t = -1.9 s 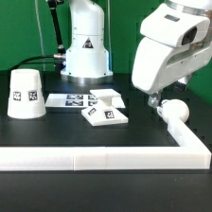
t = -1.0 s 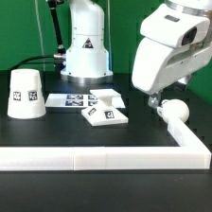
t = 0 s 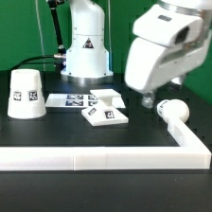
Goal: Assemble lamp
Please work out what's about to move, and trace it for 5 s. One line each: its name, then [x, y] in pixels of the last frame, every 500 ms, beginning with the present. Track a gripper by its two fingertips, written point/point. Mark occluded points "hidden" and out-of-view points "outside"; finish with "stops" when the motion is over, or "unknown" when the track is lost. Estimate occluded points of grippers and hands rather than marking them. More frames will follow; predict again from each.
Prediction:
white square lamp base: [105, 109] [105, 109] [105, 109] [105, 109] [105, 109] [105, 109] [105, 109] [105, 109] [104, 110] [105, 111] [113, 117]
gripper: [149, 105]/[170, 93] [120, 94]/[142, 85] [108, 89]/[133, 82] [99, 82]/[124, 76] [93, 90]/[120, 86] [91, 92]/[119, 88] [91, 91]/[119, 88] [90, 96]/[118, 93] [93, 100]/[116, 97] [94, 100]/[115, 97] [102, 104]/[123, 101]

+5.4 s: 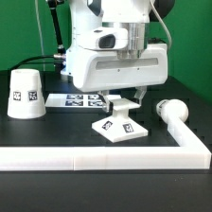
white square lamp base: [120, 123] [124, 124] [132, 127] [155, 133] [159, 135] [161, 136] stops
gripper: [111, 112]/[133, 108] [113, 114]/[136, 111] [121, 115]/[149, 114] [142, 122]/[171, 120] [148, 125]/[177, 123] [144, 126]/[181, 123] [139, 100]/[176, 98] [165, 90]/[199, 87] [166, 91]/[198, 88] [164, 99]/[195, 96] [156, 100]/[187, 97]

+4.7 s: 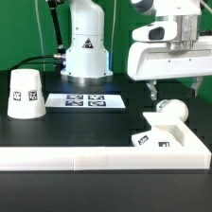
white lamp bulb: [173, 111] [173, 111] [173, 111] [173, 111] [173, 111] [173, 111] [173, 111] [164, 103] [145, 77] [140, 80] [139, 79]
gripper: [161, 100]/[191, 97] [154, 101]/[185, 99] [156, 93]/[185, 92] [158, 100]/[187, 99] [158, 108]/[187, 107] [159, 114]/[188, 113] [159, 117]/[186, 116] [153, 110]/[177, 108] [131, 82]/[157, 79] [125, 87]/[152, 83] [125, 84]/[153, 80]

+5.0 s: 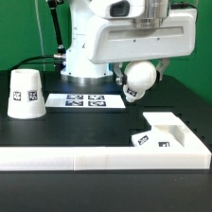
white lamp bulb: [139, 79] [138, 76] [138, 76] [148, 73] [164, 68] [172, 67] [169, 76] [168, 83] [166, 86] [165, 88] [165, 89]
gripper: [125, 84]/[153, 80] [125, 78]/[153, 76] [117, 75]/[147, 76] [144, 62]/[173, 63] [149, 61]/[179, 62] [157, 62]/[187, 63] [156, 70]/[185, 72] [154, 76]/[182, 78] [154, 85]/[182, 86] [152, 83]/[180, 85] [152, 83]/[180, 85]

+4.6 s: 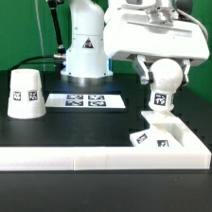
gripper: [152, 83]/[180, 85] [152, 85]/[180, 86] [149, 85]/[182, 87] [149, 68]/[184, 71] [149, 77]/[182, 77] [152, 82]/[184, 78] [149, 87]/[182, 83] [152, 87]/[179, 83] [149, 87]/[182, 85] [147, 86]/[182, 86] [149, 86]/[180, 87]

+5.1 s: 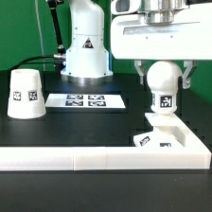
white lamp bulb: [164, 90] [168, 90] [169, 90] [169, 90] [169, 90] [169, 90] [167, 90] [163, 90] [163, 90] [164, 91] [165, 91]
gripper: [150, 85]/[181, 87] [161, 85]/[181, 89] [160, 83]/[187, 88] [155, 85]/[192, 86] [151, 86]/[194, 83] [152, 87]/[188, 83] [156, 88]/[179, 83] [169, 88]/[172, 83] [169, 91]/[159, 85] [167, 90]/[160, 86] [163, 90]/[167, 87]

